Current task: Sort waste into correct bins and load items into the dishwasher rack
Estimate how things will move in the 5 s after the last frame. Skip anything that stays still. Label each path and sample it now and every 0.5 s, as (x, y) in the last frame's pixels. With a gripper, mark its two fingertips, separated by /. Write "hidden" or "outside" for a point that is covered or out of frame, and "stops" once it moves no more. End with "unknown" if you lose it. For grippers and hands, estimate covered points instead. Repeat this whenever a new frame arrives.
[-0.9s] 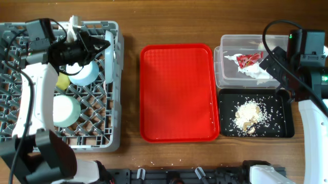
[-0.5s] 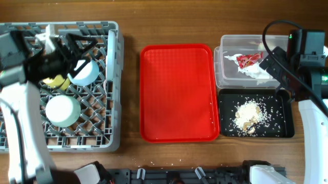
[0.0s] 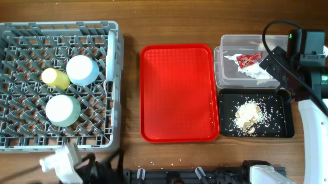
robot's left gripper: (94, 152)/(120, 146) (93, 128)/(120, 131) (92, 96)/(117, 98) (81, 99)/(106, 96) stops
robot's right gripper: (272, 61)/(298, 81) (272, 61)/(298, 81) (271, 61)/(297, 80) (271, 61)/(297, 80) (271, 61)/(297, 80) (257, 75)/(277, 89) (249, 89)/(263, 95) (244, 90)/(260, 95) (239, 93)/(268, 93) stops

